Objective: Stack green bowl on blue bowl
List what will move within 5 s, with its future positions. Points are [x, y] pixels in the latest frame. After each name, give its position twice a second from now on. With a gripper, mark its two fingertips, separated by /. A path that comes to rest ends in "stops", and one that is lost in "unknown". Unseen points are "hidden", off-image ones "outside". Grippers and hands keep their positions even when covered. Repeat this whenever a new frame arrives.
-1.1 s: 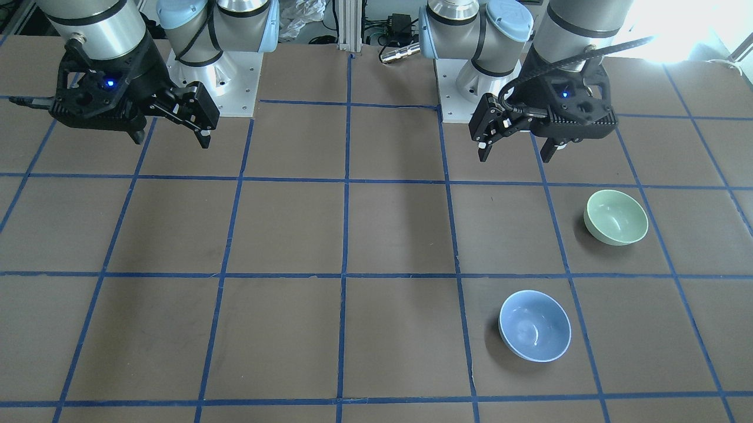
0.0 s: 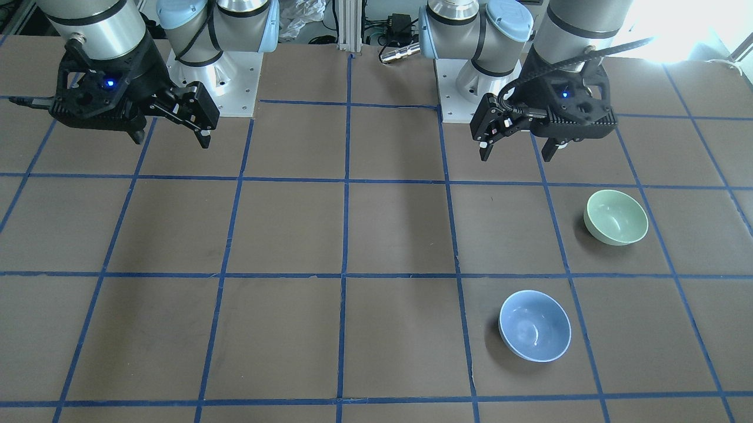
green bowl: [615, 219] [615, 219] [615, 219] [615, 219] [615, 219] [615, 219] [615, 219] [615, 219] [621, 224] [629, 232] [618, 250]
robot's left gripper: [540, 159]/[483, 158] [541, 160]/[485, 159] [584, 172]/[530, 170] [629, 183]/[583, 179] [659, 199]/[618, 194] [669, 214]/[630, 209] [662, 219]/[626, 215] [647, 218]/[622, 215] [633, 218]/[630, 218] [649, 227]/[647, 227] [650, 252]/[648, 252]

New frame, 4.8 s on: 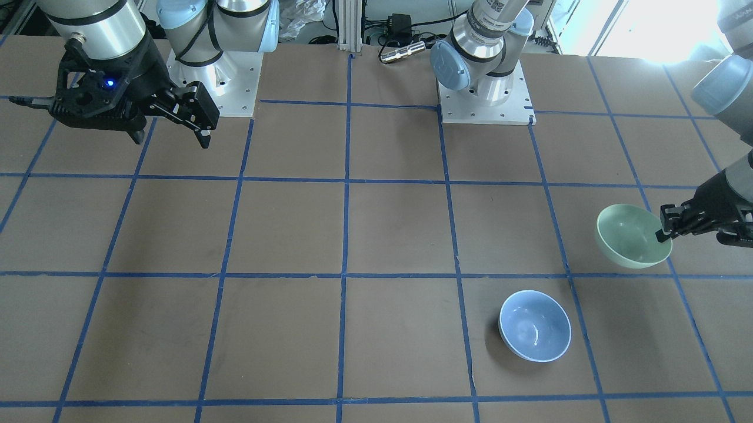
green bowl: [633, 236] [603, 263] [572, 291] [549, 312] [545, 317] [541, 322] stops
robot's left gripper: [659, 240]/[657, 240] [626, 264]/[625, 264] [596, 293]/[594, 293] [578, 308]/[576, 308] [573, 317]/[571, 317] [569, 317]/[567, 317] [585, 307]/[548, 306] [576, 248]/[523, 243] [550, 184]/[493, 182] [540, 160]/[482, 158] [540, 154]/[482, 153]

